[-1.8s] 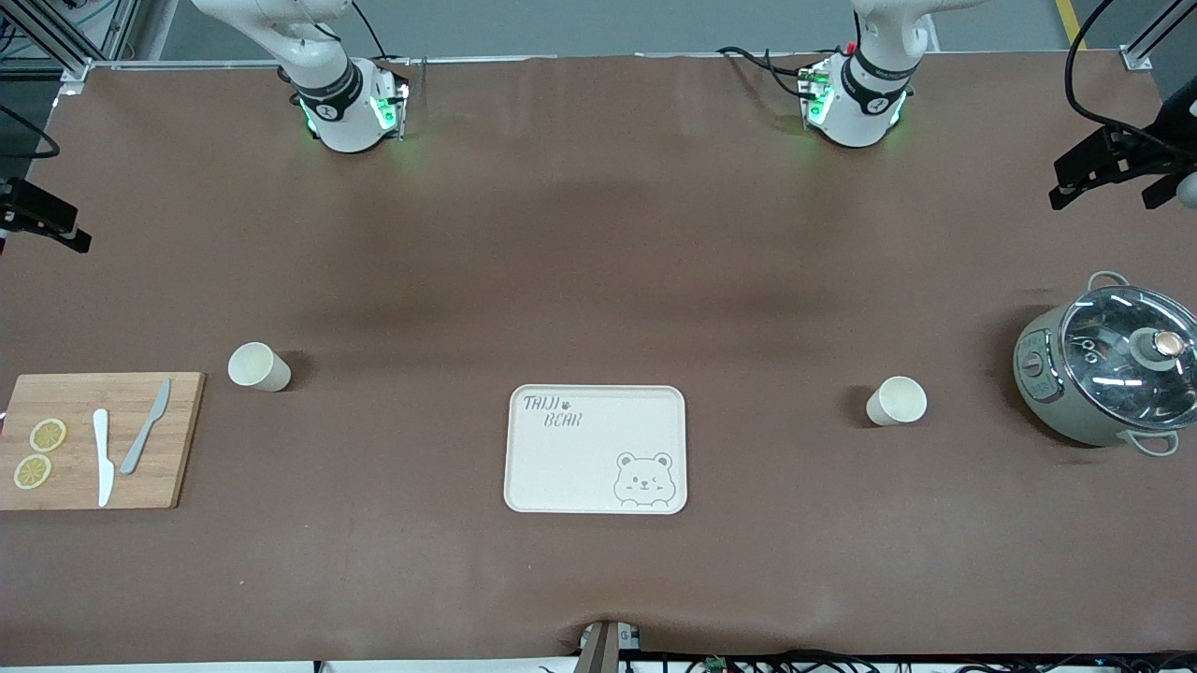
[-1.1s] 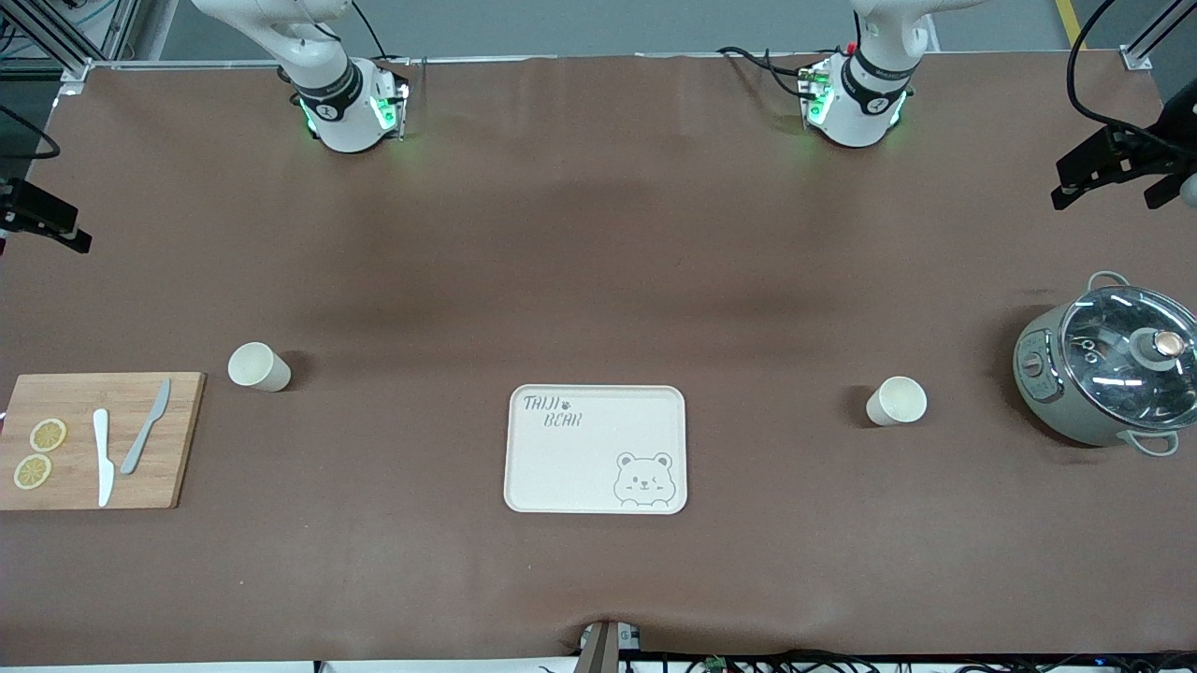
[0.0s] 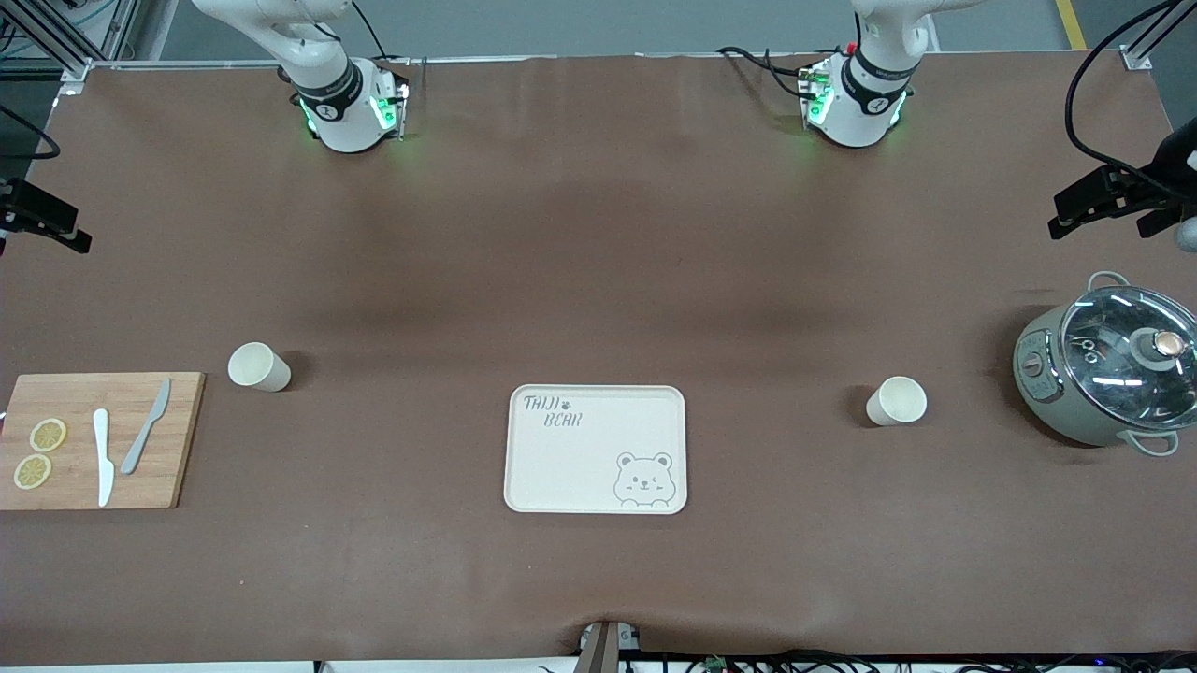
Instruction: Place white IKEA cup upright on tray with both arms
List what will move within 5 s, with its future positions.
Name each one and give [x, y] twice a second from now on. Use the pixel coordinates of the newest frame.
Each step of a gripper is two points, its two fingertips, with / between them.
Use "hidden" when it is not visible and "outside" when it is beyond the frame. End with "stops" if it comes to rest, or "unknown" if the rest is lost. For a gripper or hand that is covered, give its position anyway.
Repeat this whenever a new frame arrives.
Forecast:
white cup: [896, 400] [896, 400] [896, 400] [896, 400] [896, 400] [896, 400] [895, 400] [893, 400] [868, 403] [801, 410] [730, 417]
robot's left gripper: [1055, 233]/[1136, 231] [1047, 242]/[1127, 240] [1033, 259]/[1110, 258] [1000, 298]/[1071, 297] [965, 346]/[1027, 346] [937, 378]/[993, 378] [901, 399]/[947, 399] [900, 397]/[916, 397] [908, 408]/[909, 408] [843, 415]/[845, 415] [745, 420]/[747, 420]

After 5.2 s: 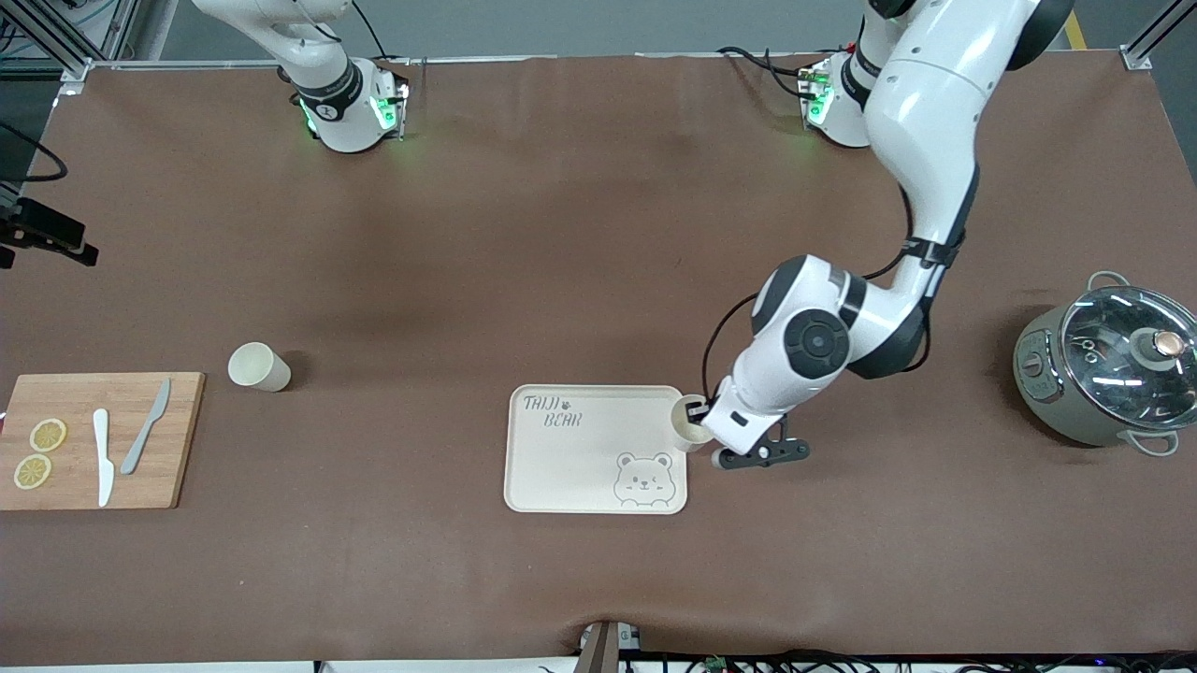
white cup: [692, 421] [666, 419] stops
white cup: [260, 366] [260, 366] [260, 366] [260, 366] [260, 366] [260, 366] [260, 366] [265, 364] [279, 377] [373, 397] [470, 414]
robot's left gripper: [709, 422]/[711, 422] [679, 418]/[681, 418] [666, 422]/[689, 416] [689, 439]/[744, 424] [831, 409]/[892, 386] [945, 347]/[1018, 333] [975, 277]/[1055, 272] [984, 245]/[1062, 240] stops
robot's right gripper: [15, 261]/[92, 259] [30, 280]/[103, 279] [59, 300]/[127, 299] [124, 347]/[183, 346] [168, 369]/[222, 369] [200, 363]/[249, 363] [215, 362]/[251, 363] [242, 361]/[244, 361] [238, 366]/[240, 366] [369, 389]/[371, 390] [452, 409]/[453, 410]

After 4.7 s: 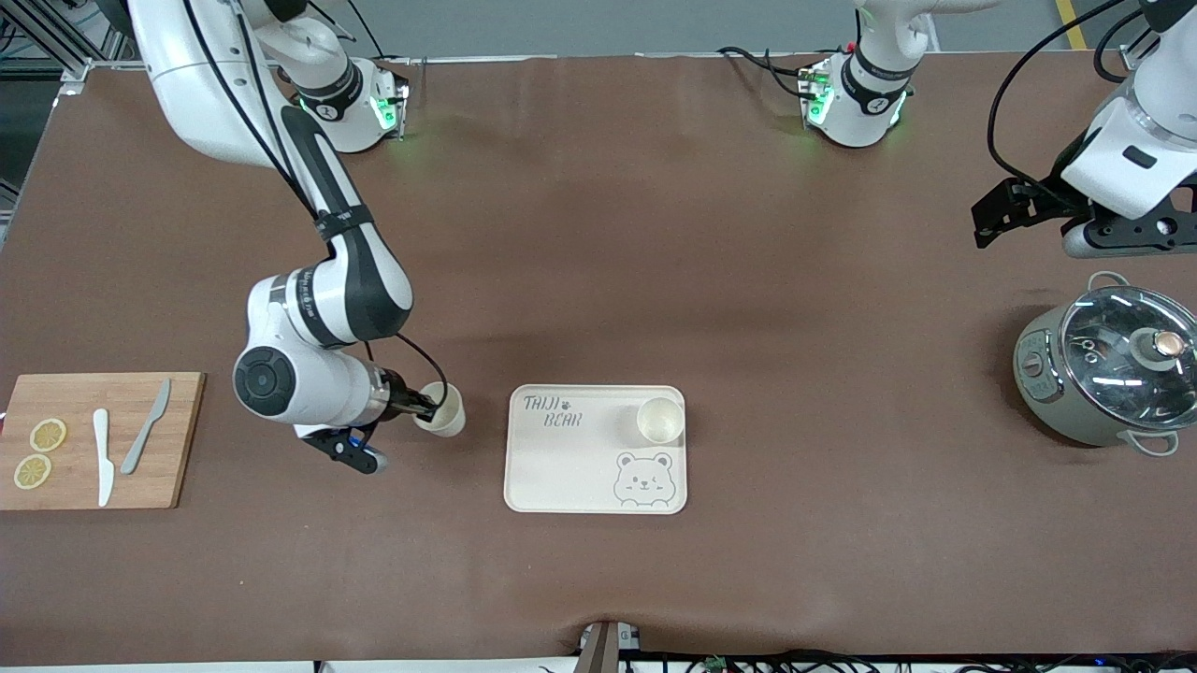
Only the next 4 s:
white cup: [440, 409] [498, 419] [531, 425] stops
robot's right gripper: [423, 400]/[424, 400] [489, 415]/[491, 416] [521, 412]/[522, 413] [505, 402]/[526, 415] [460, 399]/[504, 429] [339, 368]/[387, 398] [234, 325]/[289, 339] [75, 313]/[141, 312] [21, 257]/[98, 253]

